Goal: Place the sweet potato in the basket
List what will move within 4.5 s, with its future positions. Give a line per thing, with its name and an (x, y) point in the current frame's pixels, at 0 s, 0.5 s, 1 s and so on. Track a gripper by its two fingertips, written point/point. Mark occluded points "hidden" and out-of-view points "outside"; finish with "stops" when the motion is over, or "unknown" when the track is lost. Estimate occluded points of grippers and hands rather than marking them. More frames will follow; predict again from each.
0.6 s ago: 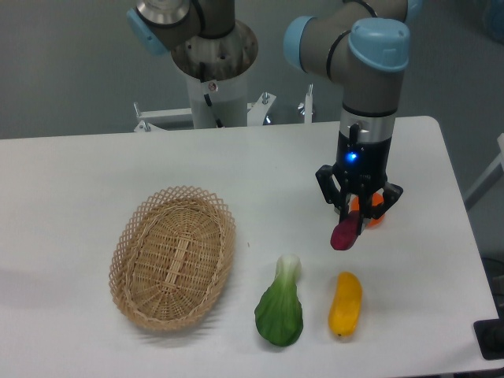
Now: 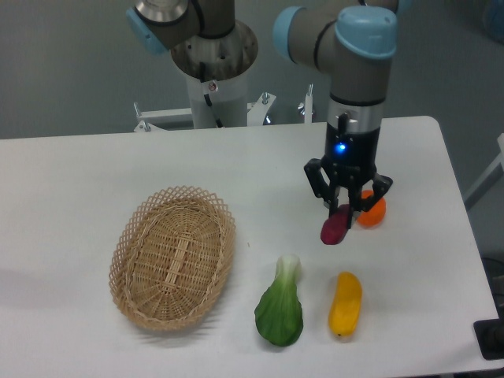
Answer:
purple sweet potato: (336, 224) (272, 221) (215, 224) (178, 252) (180, 261) (180, 264) stops
gripper: (351, 226)/(341, 223) (303, 208)/(294, 205) (219, 221)/(209, 218) (189, 249)/(180, 246) (186, 263)/(177, 260) (187, 264)/(178, 261) (197, 266)/(162, 255) (211, 263)/(172, 256) (270, 253)/(225, 249) (334, 214)/(291, 198)

